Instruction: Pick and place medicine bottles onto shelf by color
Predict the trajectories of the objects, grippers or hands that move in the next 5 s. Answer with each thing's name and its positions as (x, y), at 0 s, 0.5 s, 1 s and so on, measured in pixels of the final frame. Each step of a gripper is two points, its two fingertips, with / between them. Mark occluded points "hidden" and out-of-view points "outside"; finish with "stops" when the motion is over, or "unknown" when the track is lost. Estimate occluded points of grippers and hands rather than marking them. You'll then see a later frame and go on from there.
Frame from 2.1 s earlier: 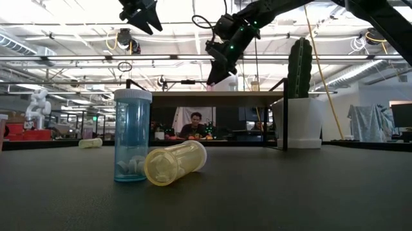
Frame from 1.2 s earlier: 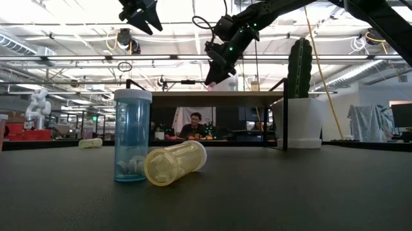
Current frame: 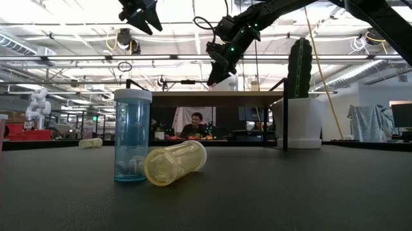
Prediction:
left gripper: (152, 34)/(162, 30) (152, 34)/(162, 30) (152, 34)/(162, 30) (150, 36)/(159, 33) outside outside outside (131, 22)/(135, 22) (117, 40)/(125, 35) (130, 49)/(135, 48) (81, 64)/(87, 58)
right gripper: (207, 85)/(213, 85) (206, 86)/(213, 86) (205, 69)/(212, 71) (230, 22)/(234, 31) outside outside outside (353, 37)/(360, 63) outside outside outside

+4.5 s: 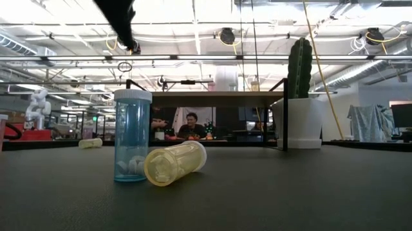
left gripper: (130, 49)/(135, 48) (81, 64)/(87, 58) (42, 75)/(50, 62) (20, 67)/(27, 53) outside outside outside outside outside outside (50, 21)/(53, 19)
right gripper: outside outside outside outside outside (1, 29)/(39, 45) (0, 23)/(37, 45) (35, 6)/(56, 27) (129, 24)/(139, 34) (181, 11)/(180, 21) (224, 0)/(215, 10)

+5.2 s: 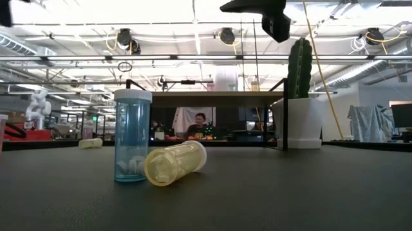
pink pill bottle: hidden hidden hidden hidden hidden hidden hidden hidden hidden (169, 100) (177, 133)
left gripper: (8, 26)/(11, 25) outside outside outside outside outside outside outside outside (169, 102)/(174, 98) (180, 139)/(184, 135)
right gripper: (229, 0)/(220, 8) outside outside outside outside outside outside outside outside (229, 21)/(231, 38) (237, 46)/(239, 58)

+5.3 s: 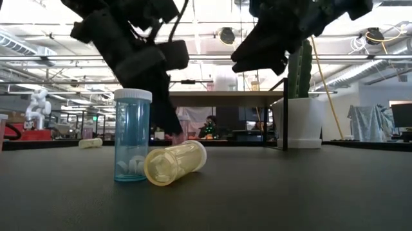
pink pill bottle: (180, 133) (180, 133) (180, 133) (180, 133) (182, 127) (176, 85) (177, 86) (177, 86) (178, 87) (180, 88) (182, 90)
left gripper: (170, 136)/(182, 133) (127, 88)/(130, 85) (103, 80)/(106, 76) (105, 78)/(108, 76) (105, 78)/(108, 76) (91, 80)/(95, 78) (97, 75)/(103, 71) (103, 70)/(111, 63) (107, 68)/(116, 60) (109, 71)/(119, 63) (111, 73)/(122, 66)
right gripper: (232, 58)/(233, 69) (173, 86)/(180, 94) (174, 115)/(180, 117) (175, 117)/(180, 121) (176, 119)/(180, 123) (173, 66)/(178, 69) (174, 70)/(178, 73) (175, 74)/(179, 76) (176, 77)/(181, 78) (177, 79)/(183, 80) (177, 80)/(185, 82)

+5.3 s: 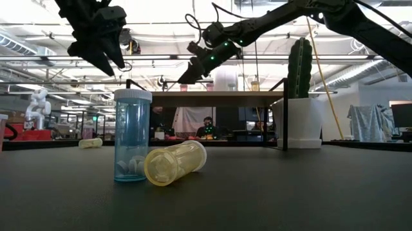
blue pill bottle: (132, 135) (132, 135) (132, 135) (132, 135) (132, 135) (132, 135) (132, 135) (132, 135) (132, 135) (127, 135) (120, 135)
left gripper: (112, 75)/(124, 67) (108, 72)/(116, 67) (103, 70)/(109, 66) (104, 65)/(108, 63) (99, 71)/(103, 69) (89, 84)/(93, 82) (81, 96)/(86, 94) stops
right gripper: (178, 81)/(187, 83) (186, 54)/(193, 56) (194, 27)/(199, 28) outside (176, 22)/(200, 53) (180, 36)/(210, 67) (186, 60)/(225, 89) (195, 65)/(233, 92) (193, 90)/(251, 116) (179, 119)/(236, 143) (161, 149)/(212, 170)

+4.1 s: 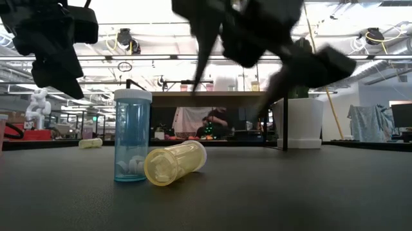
yellow pill bottle: (175, 162) (175, 162) (175, 162) (190, 160) (186, 61) hidden hidden hidden hidden hidden hidden
blue pill bottle: (132, 135) (125, 135) (119, 135) stops
left gripper: (79, 99)/(83, 97) (80, 99)/(85, 97) (82, 99)/(87, 97) (82, 98)/(86, 96) (111, 68)/(114, 66) outside outside outside outside outside outside
right gripper: (192, 96)/(255, 121) (175, 125)/(231, 148) (158, 155)/(208, 176) (175, 155)/(207, 170) (175, 53)/(195, 63) outside outside outside outside outside outside

